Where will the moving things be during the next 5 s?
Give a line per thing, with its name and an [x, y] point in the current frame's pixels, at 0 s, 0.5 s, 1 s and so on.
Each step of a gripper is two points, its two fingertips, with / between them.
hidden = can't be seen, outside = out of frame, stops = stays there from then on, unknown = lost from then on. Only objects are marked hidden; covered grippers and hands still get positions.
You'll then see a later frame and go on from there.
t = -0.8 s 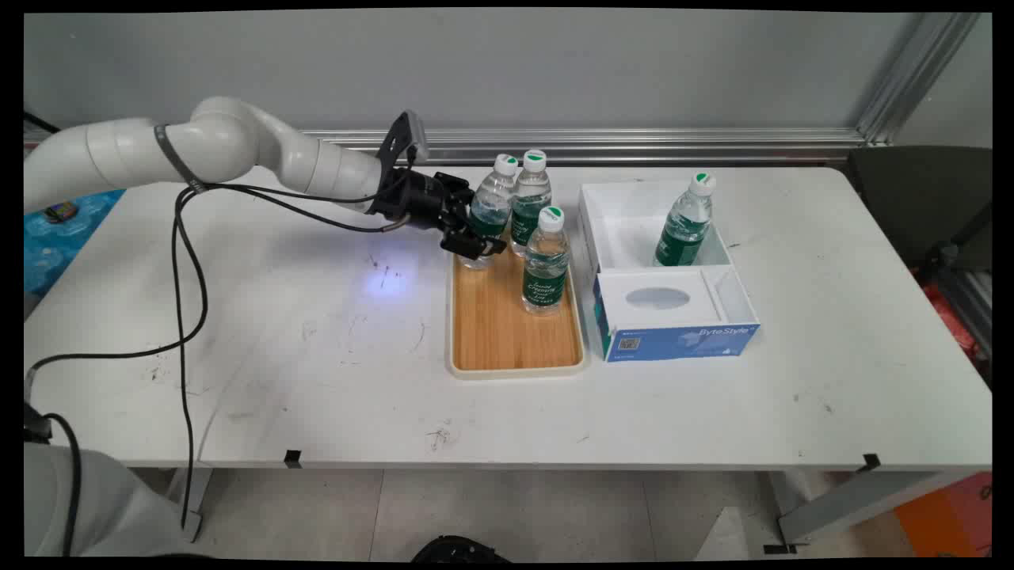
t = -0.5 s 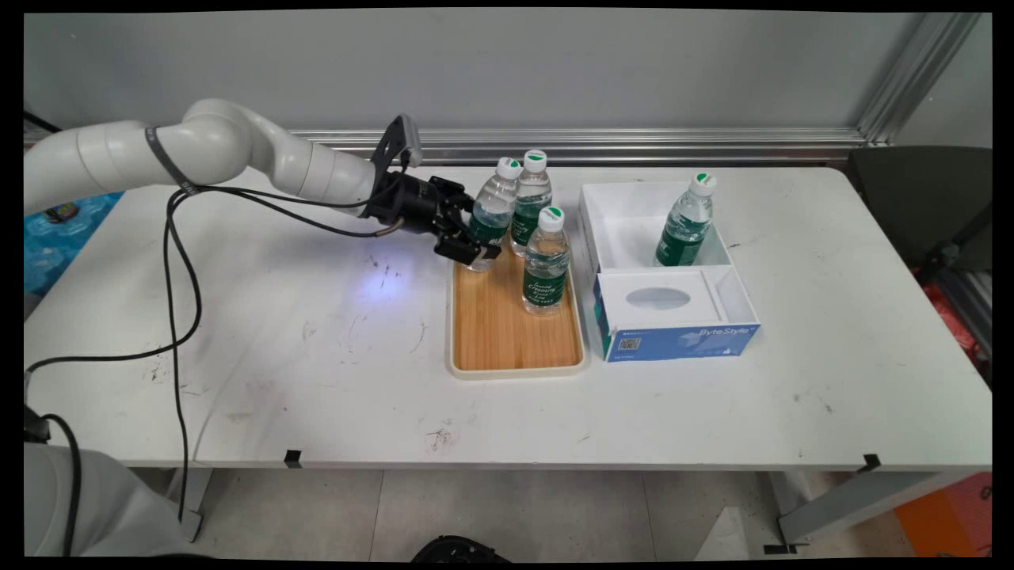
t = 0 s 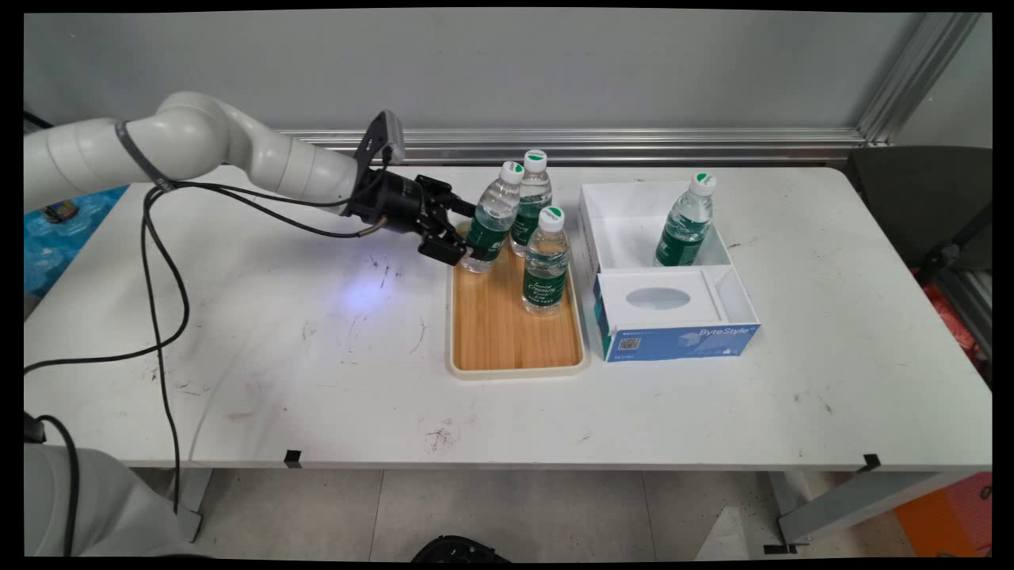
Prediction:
black robot gripper: [485, 255]/[477, 212] [467, 246]/[459, 203] [450, 238]/[440, 195] [428, 205]/[421, 159] [435, 156]/[432, 110] [484, 145]/[483, 100] [539, 141]/[539, 96] [586, 166]/[583, 123] [631, 195]/[624, 156] [672, 221]/[662, 184] [693, 229]/[682, 195]

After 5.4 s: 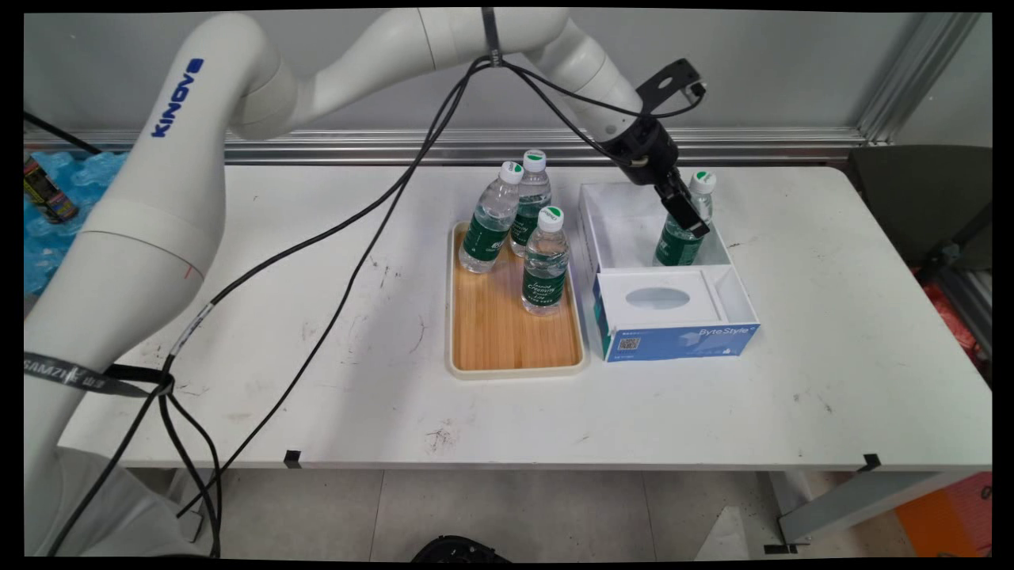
water bottle with green label: [491, 222] [493, 224] [494, 226] [497, 230] [520, 264] stops
water bottle with green label: [684, 228] [689, 206] [693, 185] [696, 161] [681, 103] [656, 61] [577, 72] [528, 111] [502, 167] [476, 223] [480, 261]
black robot gripper: [705, 233]/[694, 199] [711, 212]/[700, 181] [717, 191]/[706, 163] [722, 167]/[711, 142] [708, 112]/[700, 87] [686, 62]/[681, 35] [601, 72]/[600, 41] [549, 114]/[548, 81] [520, 175]/[519, 141] [492, 236]/[489, 202] [494, 275]/[490, 239]

